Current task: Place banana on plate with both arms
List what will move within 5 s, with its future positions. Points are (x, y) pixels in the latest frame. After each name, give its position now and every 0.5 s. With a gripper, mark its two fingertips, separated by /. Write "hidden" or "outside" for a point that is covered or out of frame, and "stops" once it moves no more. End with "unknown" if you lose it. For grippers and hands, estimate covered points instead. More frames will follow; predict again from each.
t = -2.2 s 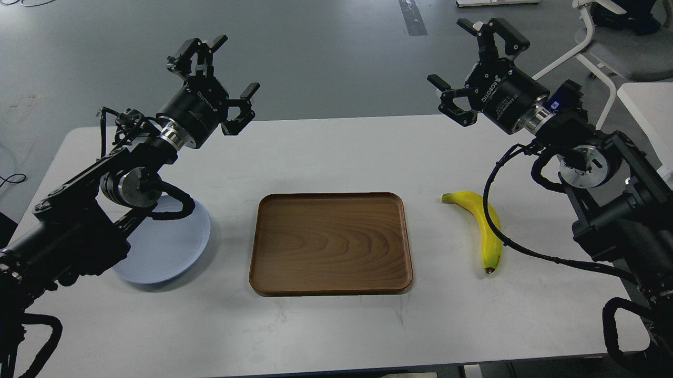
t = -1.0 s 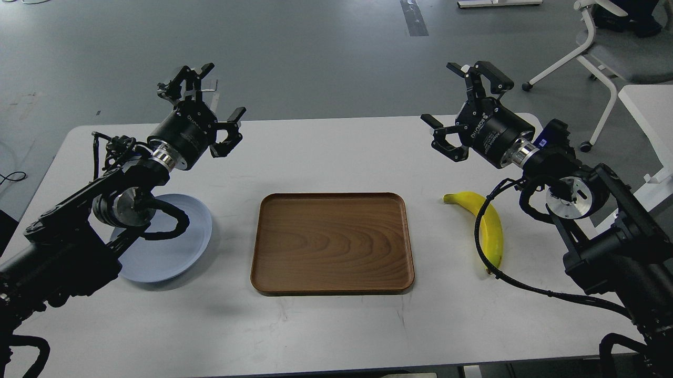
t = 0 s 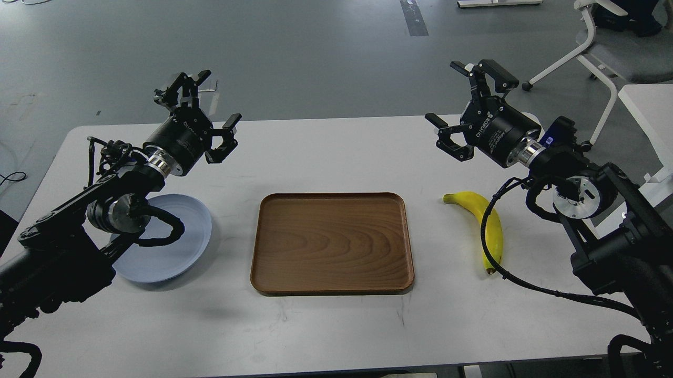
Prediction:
light blue plate: (161, 238) (161, 238) (161, 238) (161, 238) (153, 240) (144, 241) (147, 242) (202, 223) (261, 202) (309, 217) (335, 230)
robot's left gripper: (203, 70)/(234, 109) (207, 61)/(194, 83) (126, 168)/(91, 167) (110, 229)/(75, 229) (120, 237)/(87, 238) (110, 237)/(110, 237) (105, 235)/(105, 235) (92, 194)/(92, 194) (225, 162)/(225, 162) (300, 194)/(300, 194) (318, 194)/(318, 194)
robot's right gripper: (456, 62)/(431, 109) (453, 63)/(429, 111) (450, 68)/(427, 115) (448, 78)/(426, 124) (450, 82)/(427, 128) (450, 84)/(428, 129) (450, 85)/(428, 130) (451, 85)/(429, 131) (455, 85)/(433, 130) (459, 87)/(436, 132) (463, 88)/(440, 133)

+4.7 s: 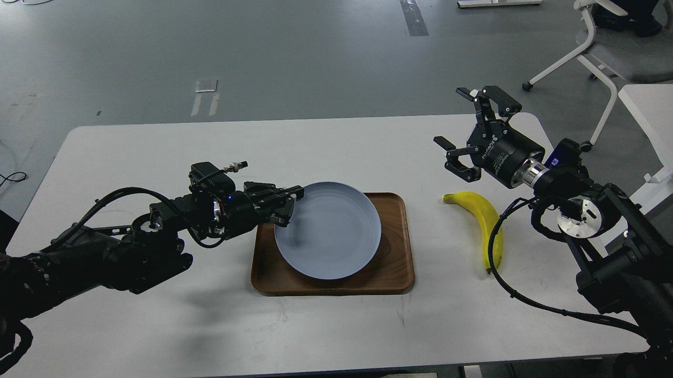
light blue plate: (328, 230) (342, 231) stops
yellow banana: (483, 224) (483, 224) (483, 224) (483, 224) (483, 224) (474, 224) (428, 223) (382, 222) (367, 227) (360, 225) (354, 224)
robot's left gripper: (305, 193)/(305, 193) (323, 195)/(318, 192) (335, 213)/(309, 193) (310, 67)/(290, 90) (262, 39)/(272, 82) (244, 43)/(254, 86) (243, 48)/(253, 90) (244, 52)/(252, 93) (235, 45)/(245, 88) (222, 40)/(233, 83) (212, 42)/(222, 84)
robot's right gripper: (462, 88)/(440, 133) (464, 88)/(441, 133) (466, 88)/(443, 133) (481, 126)/(505, 148) (493, 207)/(526, 208) (481, 218)/(506, 220) (482, 222)/(494, 222) (383, 195)/(391, 191) (366, 225)/(375, 219) (354, 217)/(379, 202) (337, 197)/(369, 182)

